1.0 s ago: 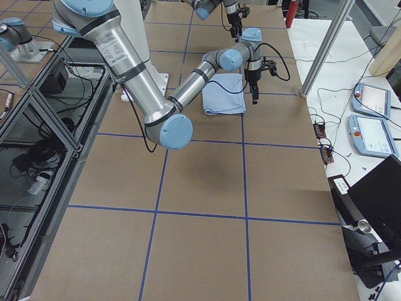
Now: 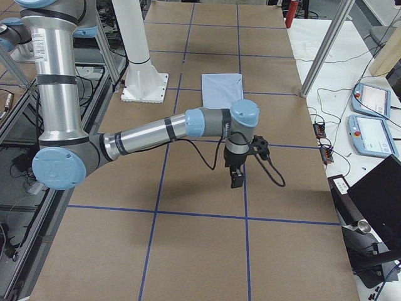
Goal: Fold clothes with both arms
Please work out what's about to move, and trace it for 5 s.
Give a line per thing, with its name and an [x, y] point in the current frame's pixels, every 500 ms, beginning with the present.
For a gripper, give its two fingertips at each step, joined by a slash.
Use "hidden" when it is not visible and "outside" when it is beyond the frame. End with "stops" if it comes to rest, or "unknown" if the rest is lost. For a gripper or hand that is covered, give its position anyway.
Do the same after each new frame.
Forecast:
robot's right gripper: [226, 169]/[232, 188] [209, 186]/[212, 207] [201, 191]/[202, 213] [200, 191]/[201, 213] [199, 192]/[200, 214] [200, 191]/[201, 213] [199, 192]/[200, 214] [201, 190]/[202, 212] [202, 186]/[203, 207] stops

